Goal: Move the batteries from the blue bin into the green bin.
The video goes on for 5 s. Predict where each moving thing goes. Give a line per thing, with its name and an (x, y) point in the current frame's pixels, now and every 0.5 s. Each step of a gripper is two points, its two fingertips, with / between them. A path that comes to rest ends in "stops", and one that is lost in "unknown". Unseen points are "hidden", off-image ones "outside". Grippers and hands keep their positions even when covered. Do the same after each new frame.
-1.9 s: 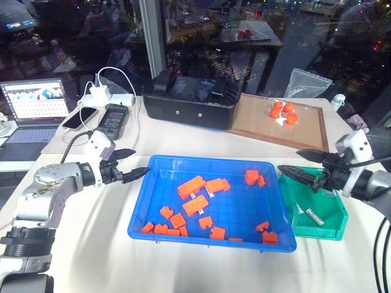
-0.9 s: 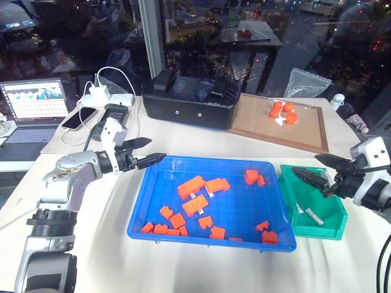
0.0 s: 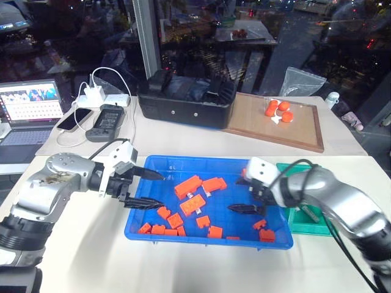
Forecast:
white battery: (205, 189) (205, 189) (205, 189) (205, 189) (206, 189) (207, 188) (224, 170) (259, 184) (295, 197) hidden hidden
medium orange brick: (211, 185) (210, 184) (223, 195) (225, 197) stops
small orange brick: (222, 184) (221, 183) (240, 194) (247, 199) stops
left gripper: (165, 178)/(165, 204) (154, 180)/(158, 206) (160, 178)/(164, 203) (164, 175)/(166, 200) (159, 177)/(162, 203) (157, 176)/(161, 202) (165, 165)/(169, 191) (170, 165)/(173, 191) (175, 164)/(176, 191) (154, 178)/(156, 205) (144, 183)/(148, 211)
right gripper: (235, 182)/(227, 208) (216, 175)/(215, 197) (235, 186)/(235, 201) (233, 172)/(232, 195) (215, 169)/(208, 190) (209, 181)/(203, 192) (227, 167)/(224, 173) (245, 163)/(240, 178) (263, 159)/(256, 182) (215, 176)/(215, 203) (189, 192)/(193, 218)

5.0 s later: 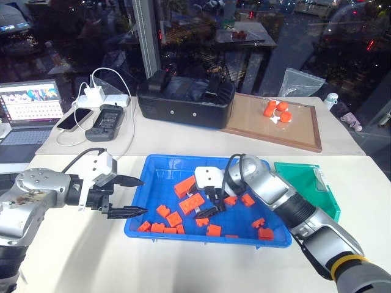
white battery: (195, 206) (195, 206) (194, 204) (192, 201) (193, 199) (221, 175) (282, 183) (292, 193) hidden hidden hidden
long orange brick: (192, 204) (200, 200) hidden hidden hidden (243, 186) (240, 185) stops
large orange brick: (188, 186) (188, 186) (188, 186) (188, 186) (188, 186) (191, 186) (188, 186) (187, 186) (187, 186) (191, 185) (226, 182)
left gripper: (144, 183)/(148, 211) (150, 179)/(154, 206) (150, 178)/(154, 205) (150, 178)/(154, 204) (151, 178)/(154, 204) (165, 168)/(167, 196) (174, 168)/(174, 195) (162, 173)/(164, 198) (143, 180)/(150, 206) (141, 180)/(148, 208) (146, 177)/(153, 203)
right gripper: (189, 192)/(193, 218) (198, 193)/(199, 208) (197, 192)/(195, 209) (197, 191)/(192, 210) (197, 193)/(192, 207) (223, 172)/(220, 179) (284, 179)/(280, 187) (242, 154)/(238, 176) (194, 166)/(195, 191) (187, 175)/(188, 190) (222, 172)/(222, 185)

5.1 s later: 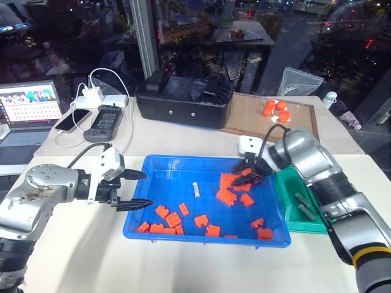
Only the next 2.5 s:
white battery: (196, 190) (204, 189) (201, 189) (244, 184) (287, 180) (304, 179)
small orange brick: (247, 200) (240, 208) stops
large orange brick: (235, 181) (254, 200) stops
left gripper: (147, 176)/(154, 202) (150, 176)/(154, 202) (145, 178)/(150, 204) (161, 168)/(165, 194) (177, 158)/(181, 184) (188, 150)/(191, 176)
right gripper: (231, 172)/(231, 184) (202, 169)/(200, 191) (200, 178)/(197, 199) (240, 174)/(238, 194) (280, 171)/(279, 189) (297, 172)/(293, 190)

